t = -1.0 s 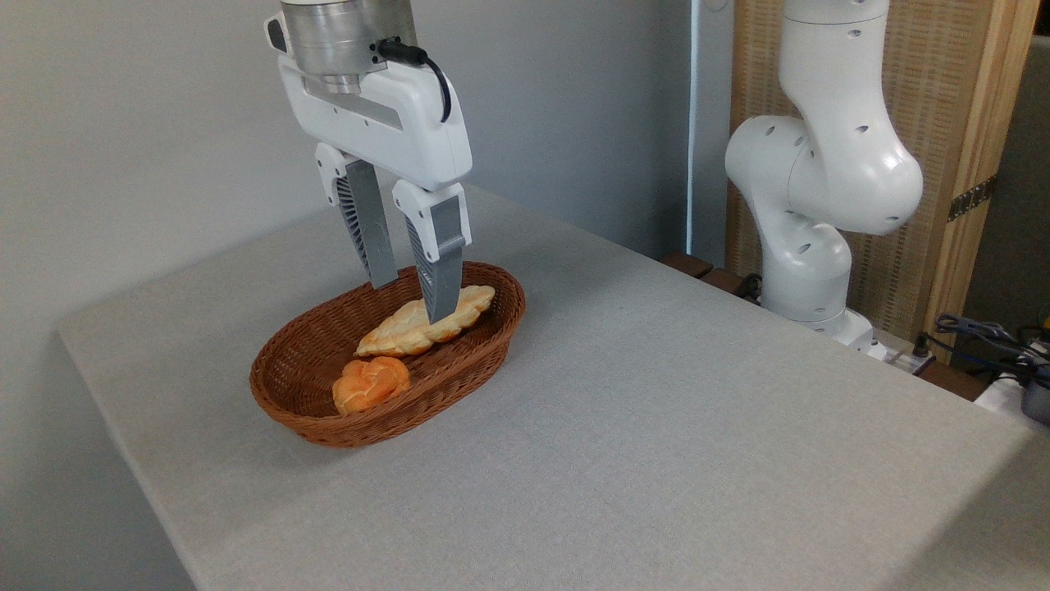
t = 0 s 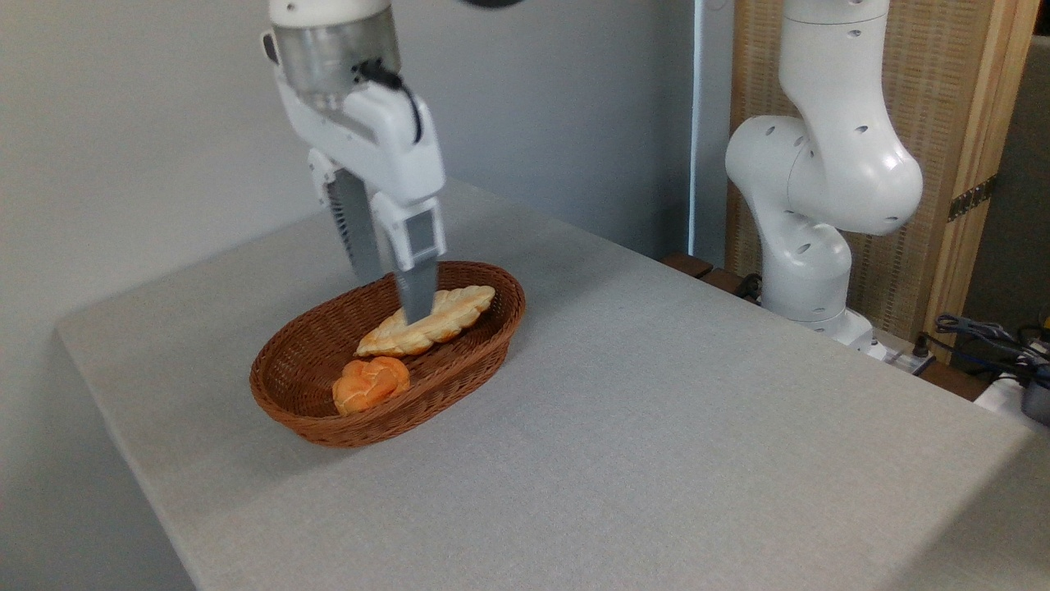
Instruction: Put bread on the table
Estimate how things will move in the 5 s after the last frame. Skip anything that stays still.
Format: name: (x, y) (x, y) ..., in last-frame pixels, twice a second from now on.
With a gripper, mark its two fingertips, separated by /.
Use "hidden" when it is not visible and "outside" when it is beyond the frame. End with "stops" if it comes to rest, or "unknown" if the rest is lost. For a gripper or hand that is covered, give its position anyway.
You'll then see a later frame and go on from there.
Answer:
round orange bread roll: (371, 387) (371, 387) (371, 387) (371, 389) (370, 382) (368, 363) (365, 362) (421, 446) (427, 479) (419, 487) (417, 489)
robot gripper: (367, 282)/(413, 323) (353, 324)/(383, 367) (348, 358)/(368, 400) (354, 374)/(371, 411) (354, 369)/(369, 398) (350, 345)/(365, 371) (340, 342)/(363, 369) (392, 426)/(415, 455) (401, 457)/(422, 487) (375, 438)/(407, 475) (368, 348)/(418, 388)

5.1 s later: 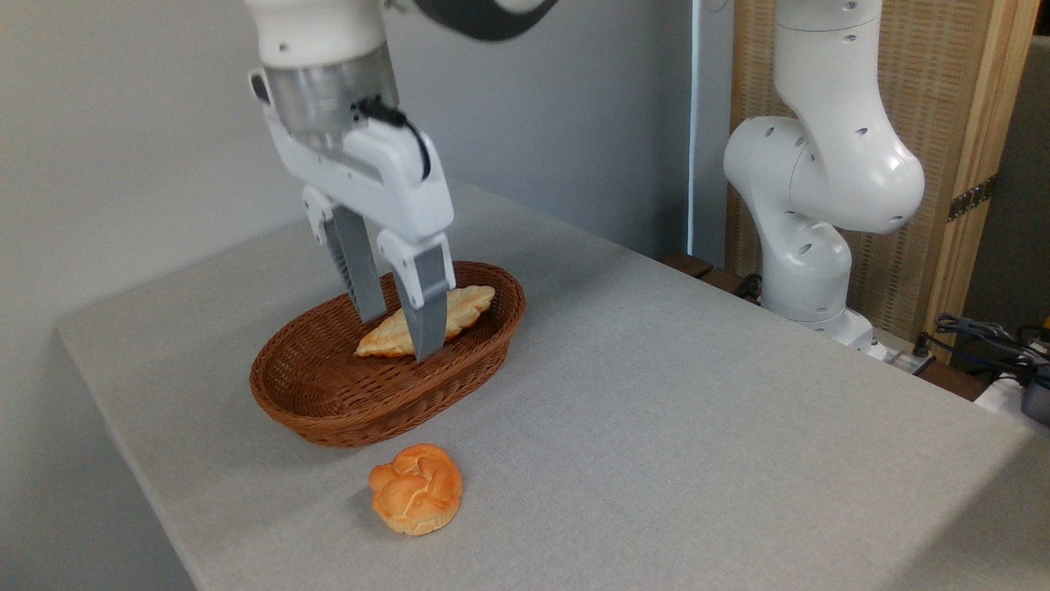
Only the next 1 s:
robot gripper: (369, 322)/(423, 361) (369, 281)/(423, 320) (384, 294)/(443, 333)

